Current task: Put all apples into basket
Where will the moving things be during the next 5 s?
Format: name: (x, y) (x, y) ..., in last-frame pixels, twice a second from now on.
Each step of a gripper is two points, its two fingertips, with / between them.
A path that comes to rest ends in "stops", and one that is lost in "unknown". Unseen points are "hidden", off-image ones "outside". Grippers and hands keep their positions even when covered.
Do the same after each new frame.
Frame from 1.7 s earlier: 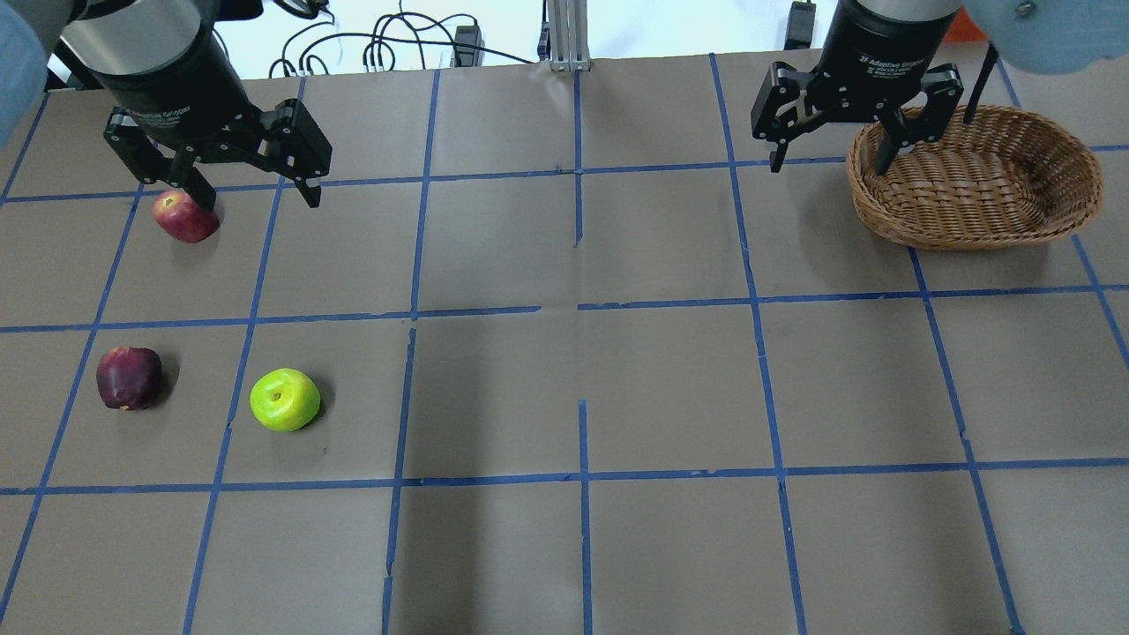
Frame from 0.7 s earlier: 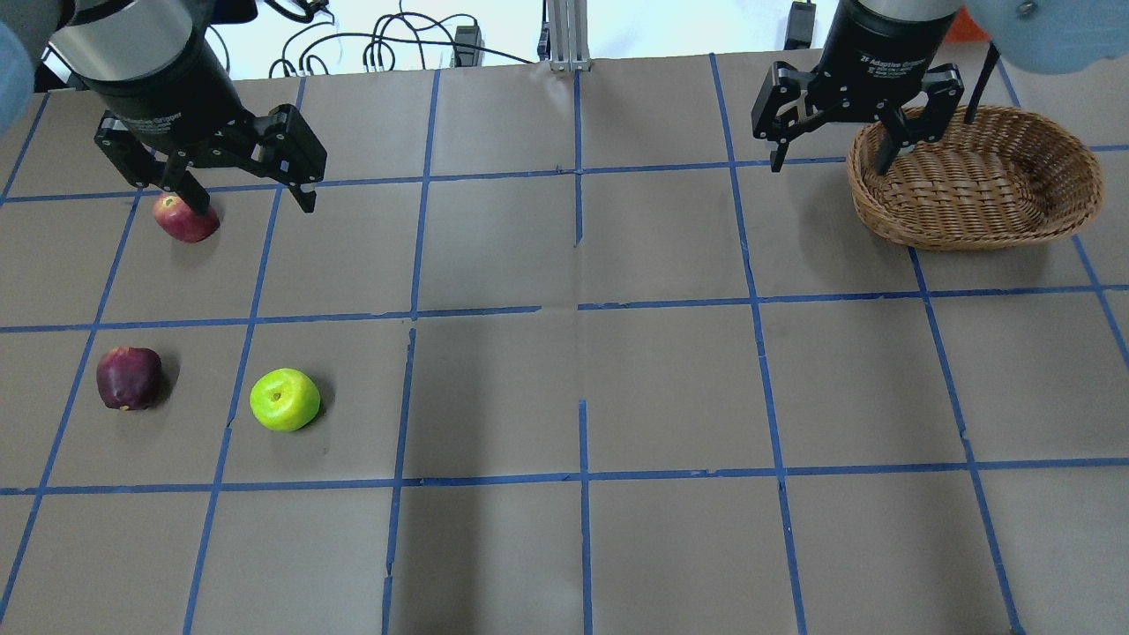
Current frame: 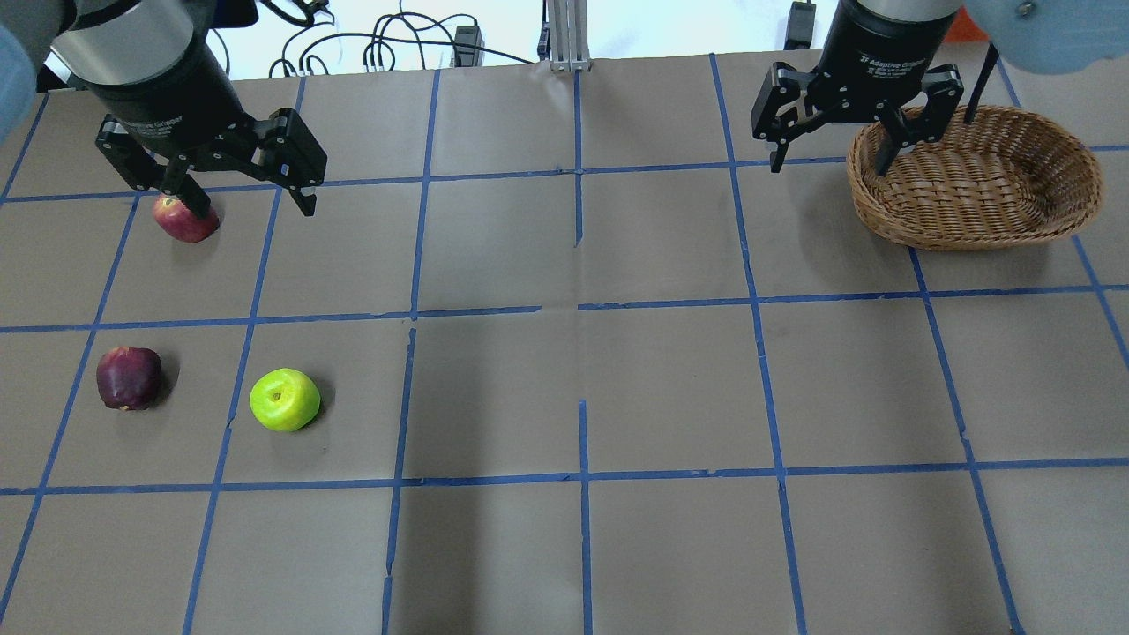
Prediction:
green apple: (284, 400) (284, 400) (284, 400) (284, 400) (284, 400) (284, 400) (284, 400) (284, 399) (288, 390) (373, 329) (510, 314)
robot's left gripper: (211, 211)/(308, 208) (212, 211)/(309, 208) (211, 212)/(308, 210) (210, 258)/(295, 260) (200, 339)/(274, 344) (224, 370)/(293, 373) (251, 385)/(315, 389) (260, 391)/(322, 393) (268, 379)/(321, 378) (347, 324)/(398, 306) (492, 313)/(539, 287)

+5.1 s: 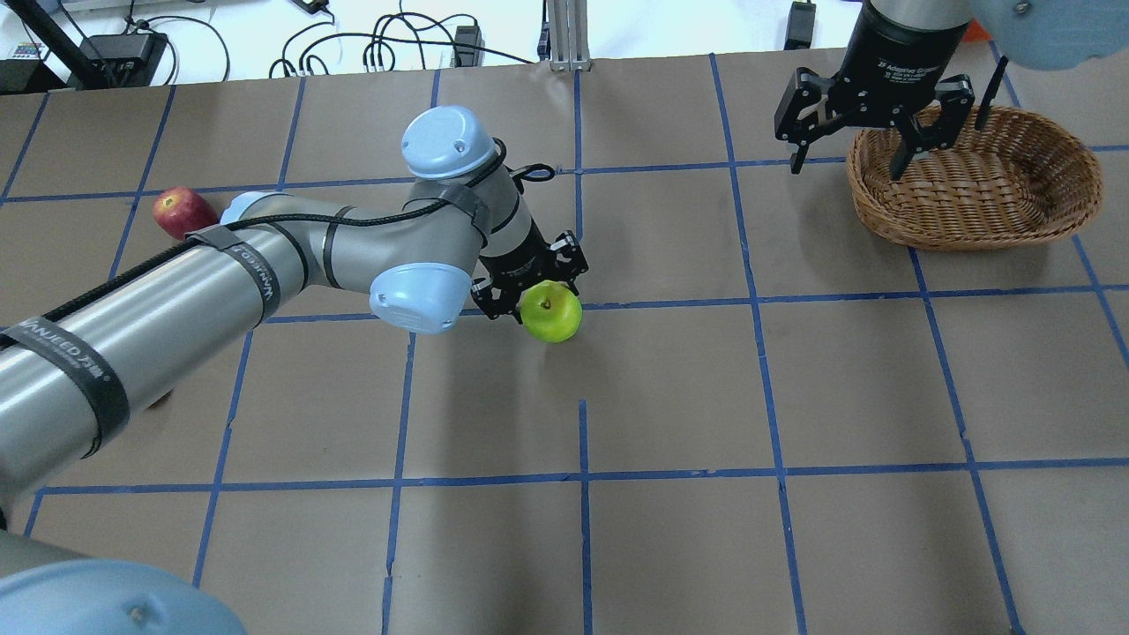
green apple: (550, 312) (566, 315) (577, 317) (579, 317) (579, 317) (579, 317) (580, 316) (662, 264) (900, 194) (1016, 174) (1056, 173)
dark purple apple: (129, 377) (129, 377) (129, 377) (129, 377) (129, 377) (129, 377) (129, 377) (137, 371) (173, 339) (309, 323) (450, 317)
robot's left gripper: (519, 315)/(567, 290) (531, 306)/(588, 278) (417, 268)/(480, 249) (218, 273)/(284, 281) (73, 314)/(137, 324) (73, 361)/(134, 365) (104, 379)/(164, 384) (117, 372)/(167, 376) (157, 336)/(208, 340) (276, 319)/(329, 312) (445, 321)/(495, 303)
robot's right gripper: (797, 168)/(888, 174) (772, 162)/(856, 168) (719, 179)/(798, 182) (608, 228)/(680, 232) (546, 276)/(612, 279) (549, 306)/(612, 309) (554, 309)/(611, 312) (624, 260)/(682, 265) (861, 189)/(929, 194) (1011, 161)/(1077, 155) (1032, 166)/(1095, 159)

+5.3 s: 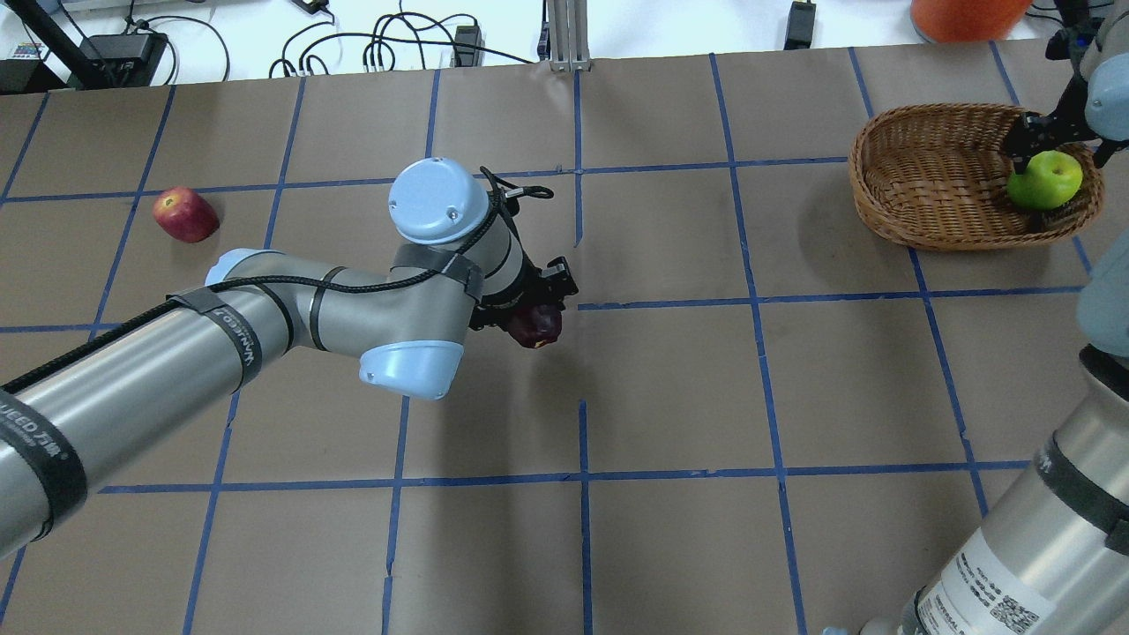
dark purple apple: (533, 319) (566, 319) (604, 301) (616, 295) (600, 303) (596, 304) (598, 302) (598, 303) (668, 268) (749, 226) (885, 184)
red apple: (185, 215) (185, 215) (185, 215) (185, 215) (185, 215) (185, 215) (185, 215) (185, 215) (204, 217) (225, 219) (308, 229)
robot's left gripper: (507, 323)/(557, 304) (545, 324)/(595, 306) (532, 286)/(593, 265) (410, 225)/(471, 211) (256, 172)/(316, 172) (154, 144)/(216, 155) (135, 175)/(192, 182) (155, 206)/(206, 212) (165, 213)/(210, 219) (184, 217)/(226, 218) (272, 228)/(322, 223)
robot's right gripper: (1025, 166)/(1097, 160) (1024, 160)/(1100, 153) (960, 148)/(1038, 145) (806, 170)/(879, 164) (666, 194)/(737, 182) (578, 239)/(643, 225) (567, 278)/(628, 264) (564, 309)/(623, 293) (574, 307)/(627, 293) (661, 246)/(713, 236) (877, 180)/(936, 168)

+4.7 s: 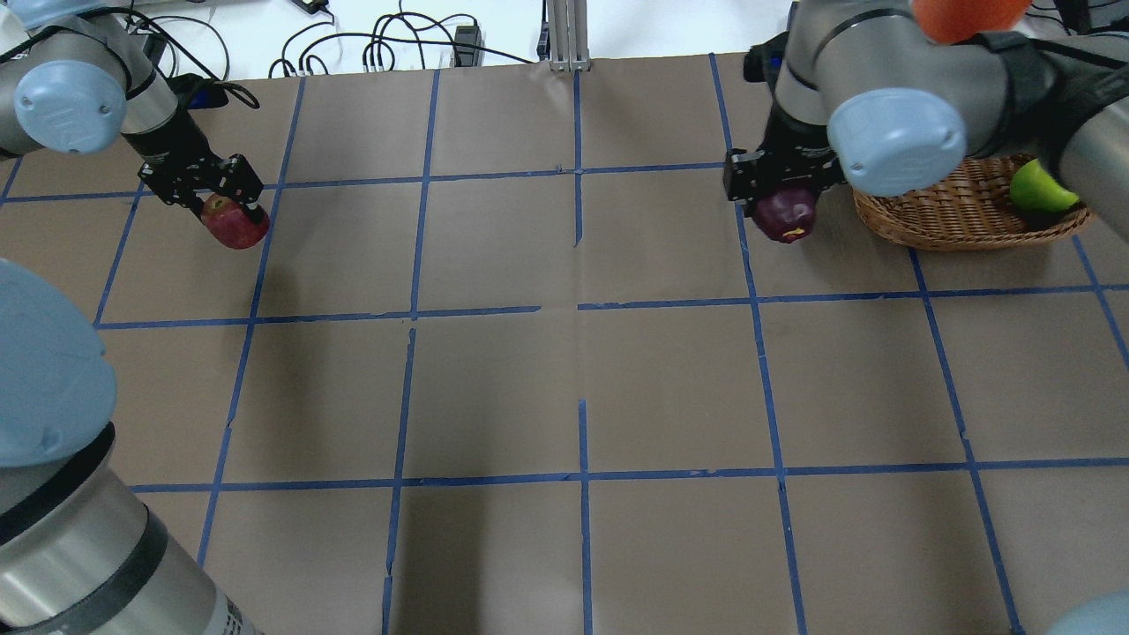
dark purple apple: (783, 208) (961, 167) (1020, 152) (971, 178) (940, 143) (933, 145) (928, 146) hidden hidden (926, 145) (926, 145)
red apple: (235, 220) (363, 236) (520, 288) (563, 314) (568, 310) (568, 310) (568, 310) (568, 310) (568, 310) (566, 308) (568, 298)
robot's left gripper: (213, 222)/(258, 220) (332, 237)/(385, 230) (491, 290)/(542, 277) (541, 321)/(589, 305) (537, 305)/(597, 285) (465, 277)/(534, 265) (362, 288)/(444, 278) (291, 261)/(383, 247) (269, 226)/(364, 215) (268, 218)/(362, 212) (266, 210)/(360, 206)
robot's right gripper: (749, 211)/(806, 203) (936, 167)/(996, 153) (983, 152)/(1042, 141) (975, 152)/(1047, 137) (978, 146)/(1053, 130) (884, 142)/(960, 131) (717, 182)/(790, 183) (597, 249)/(664, 262) (546, 285)/(609, 301) (538, 301)/(598, 316) (543, 288)/(590, 299)

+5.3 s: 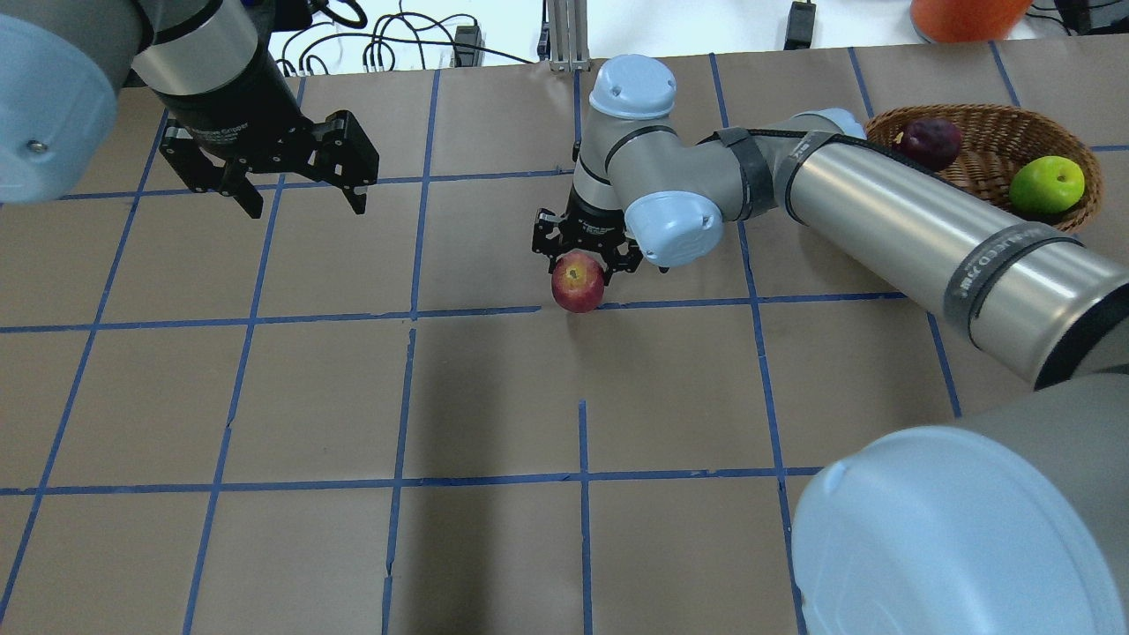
red apple: (579, 282) (716, 212) (895, 166) (990, 167) (999, 175) (990, 179) (980, 177) stops
robot's right gripper: (558, 270)/(606, 280) (692, 194)/(748, 201) (865, 159)/(926, 153) (963, 162)/(1020, 151) (972, 176)/(1026, 164) (968, 176)/(1033, 162) (942, 165)/(1015, 155) (814, 178)/(898, 174) (779, 221)/(871, 225) (794, 224)/(890, 227) (796, 215)/(893, 218)

